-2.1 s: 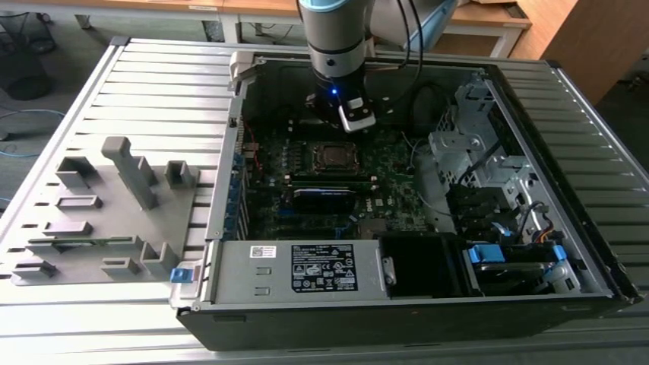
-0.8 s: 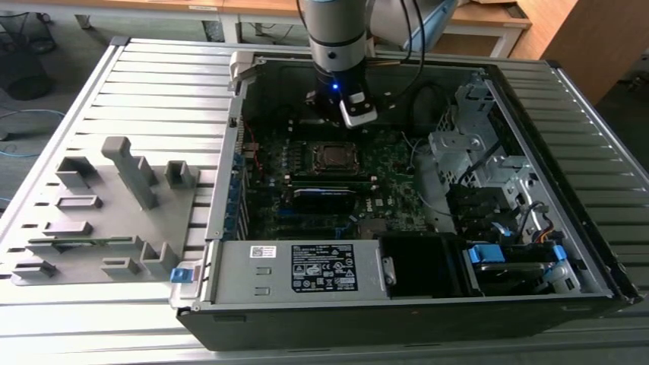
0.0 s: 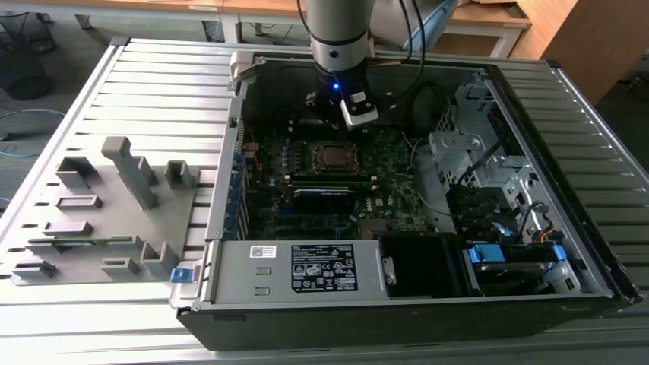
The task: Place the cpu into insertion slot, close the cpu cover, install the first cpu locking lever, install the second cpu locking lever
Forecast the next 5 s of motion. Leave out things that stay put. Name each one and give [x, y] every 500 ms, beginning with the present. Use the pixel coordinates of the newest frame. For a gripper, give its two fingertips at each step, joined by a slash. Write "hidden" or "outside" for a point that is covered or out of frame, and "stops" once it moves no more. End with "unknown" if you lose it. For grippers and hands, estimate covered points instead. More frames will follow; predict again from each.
gripper: [346, 138]/[346, 137] [344, 138]/[344, 138] [339, 138]/[338, 138] [337, 139]/[337, 139] [337, 139]/[337, 139] [337, 140]/[337, 140] [337, 141]/[337, 141] [337, 143]/[337, 143] [337, 145]/[337, 145] [338, 149]/[337, 149] [338, 153]/[338, 153]

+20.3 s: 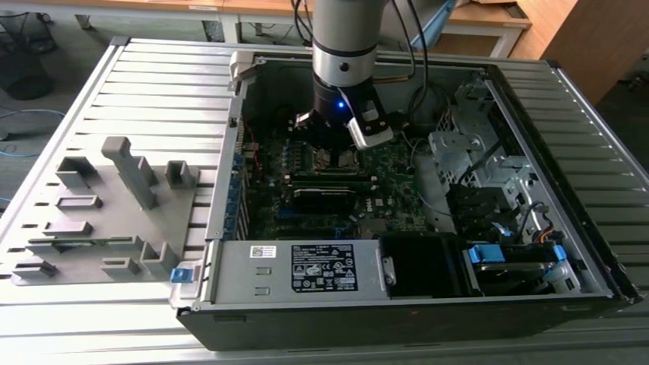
gripper: [337, 164]/[337, 164] [336, 166]/[336, 166] [333, 167]/[333, 167] [329, 168]/[329, 168] [328, 168]/[328, 168] [327, 167]/[327, 167] [325, 168]/[325, 168] [322, 168]/[322, 168] stops

